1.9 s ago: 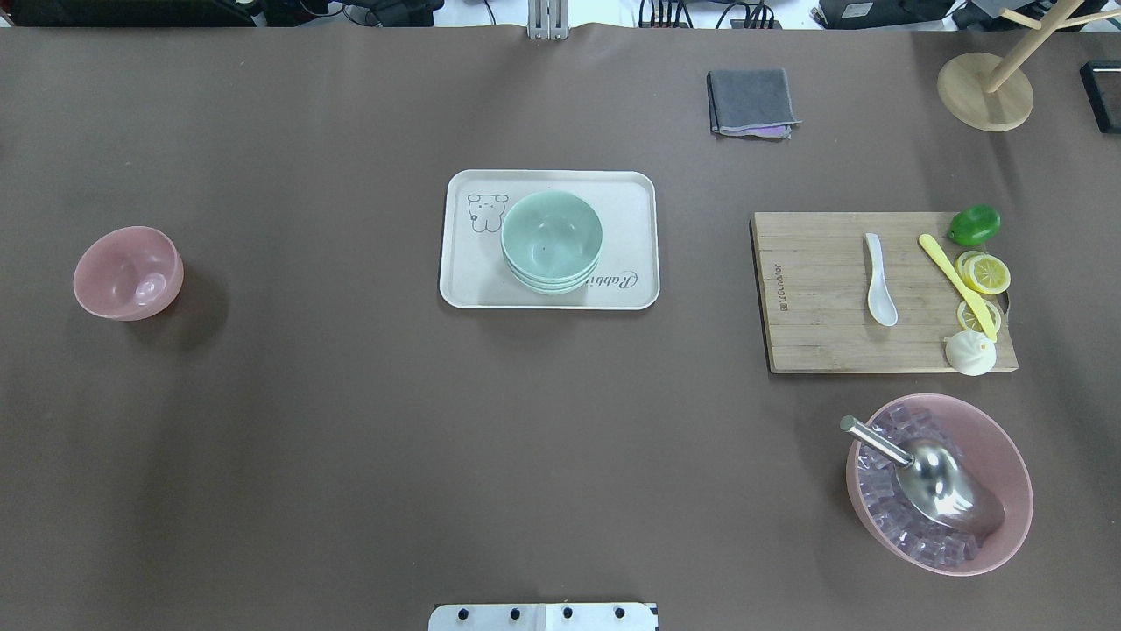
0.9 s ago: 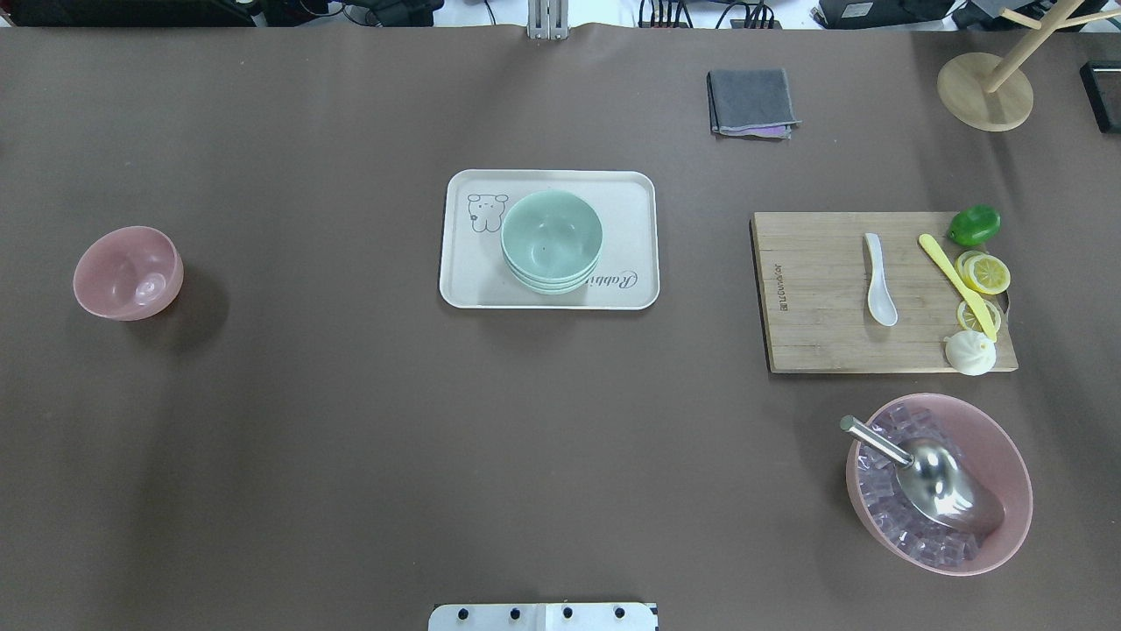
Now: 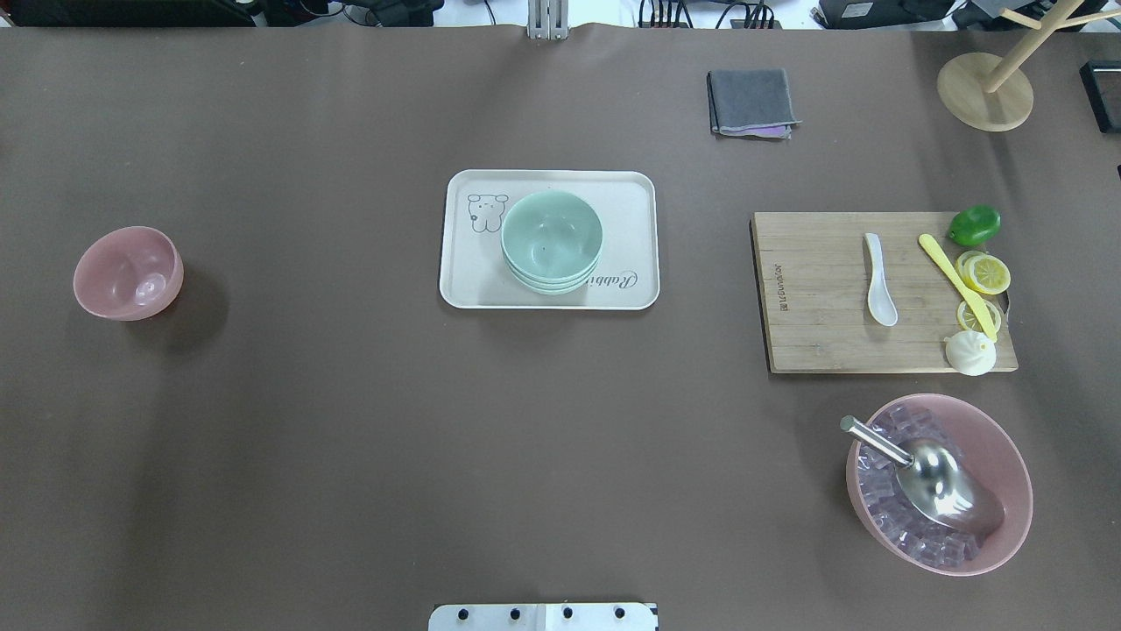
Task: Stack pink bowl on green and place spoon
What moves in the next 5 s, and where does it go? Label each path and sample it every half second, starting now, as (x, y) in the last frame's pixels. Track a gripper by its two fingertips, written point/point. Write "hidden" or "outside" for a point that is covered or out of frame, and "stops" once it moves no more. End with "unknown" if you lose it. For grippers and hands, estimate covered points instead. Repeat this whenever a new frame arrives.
small pink bowl: (128, 273) (128, 273) (128, 273) (128, 273) (128, 273) (151, 259) (187, 237) (222, 215) (350, 219) (483, 225) (551, 224)
robot's left gripper: outside outside outside outside/(35, 267) (39, 268)/(96, 271) (59, 268)/(103, 270) (100, 267)/(103, 267) (174, 225)/(176, 224) (335, 186)/(337, 185) (470, 222)/(473, 221) (509, 238)/(511, 237)
robot's right gripper: outside (1094, 195)/outside (1040, 210)/(1099, 198) (1019, 206)/(1078, 195) (1008, 199)/(1067, 188) (1001, 200)/(1058, 189) (997, 198)/(1055, 186) (964, 199)/(1022, 190) (909, 226)/(968, 222) (873, 252)/(933, 248) (866, 261)/(926, 258)

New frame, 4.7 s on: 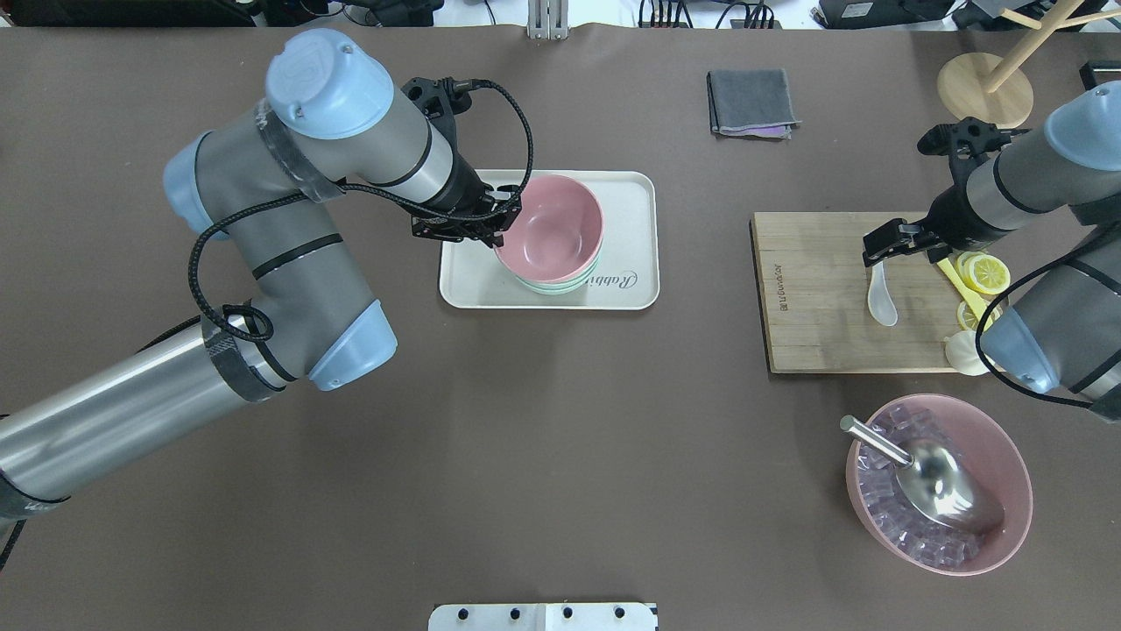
white soup spoon: (879, 284) (879, 284) (879, 284) (879, 284) (879, 284) (878, 282) (872, 277) (777, 222) (628, 200) (556, 210) (562, 220)
robot's left gripper: (495, 237)/(498, 236) (511, 230)/(514, 230) (506, 221)/(508, 221) (507, 216)/(510, 216) (473, 192)/(523, 181) (458, 177)/(523, 161) (447, 161)/(513, 144) (293, 174)/(357, 163) (121, 231)/(185, 227) (77, 247)/(142, 243) (55, 240)/(120, 234)
robot's right gripper: (868, 259)/(927, 255) (865, 261)/(925, 259) (864, 262)/(924, 260) (859, 266)/(919, 264) (854, 279)/(910, 277) (863, 287)/(892, 286) (857, 280)/(875, 280) (767, 216)/(785, 219) (603, 191)/(622, 199) (546, 197)/(566, 206) (578, 198)/(637, 223)

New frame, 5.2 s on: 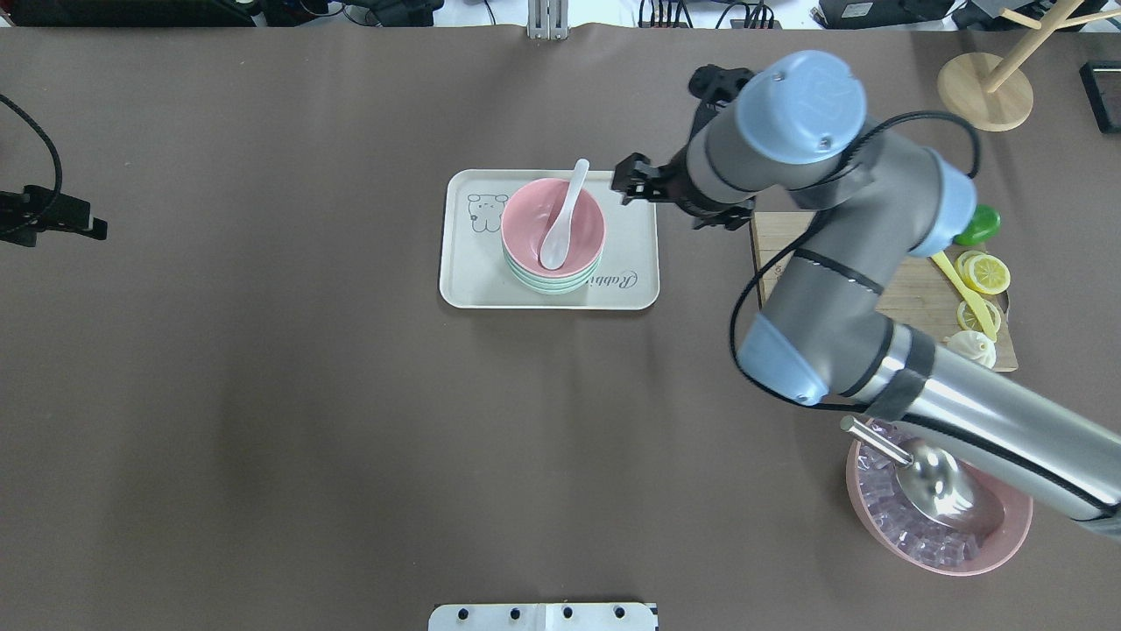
robot's left gripper: (38, 236)/(104, 231) outside outside outside outside outside outside outside outside outside outside
robot's right gripper: (625, 197)/(688, 219) (838, 190)/(905, 192) (1020, 182)/(1086, 176) outside outside outside stops

